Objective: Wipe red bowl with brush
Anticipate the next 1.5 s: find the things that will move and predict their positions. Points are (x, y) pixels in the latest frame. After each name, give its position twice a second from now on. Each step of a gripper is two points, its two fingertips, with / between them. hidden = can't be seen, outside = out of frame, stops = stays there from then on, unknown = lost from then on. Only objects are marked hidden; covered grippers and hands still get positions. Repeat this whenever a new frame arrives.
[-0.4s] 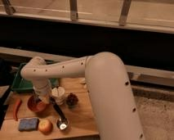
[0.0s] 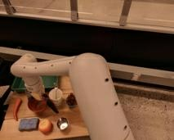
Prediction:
black brush: (50, 104) (46, 108) (46, 106) (46, 104)
robot's right gripper: (44, 97)/(44, 96) (39, 101)/(39, 100) (48, 103)/(48, 101) (43, 97)/(44, 96)

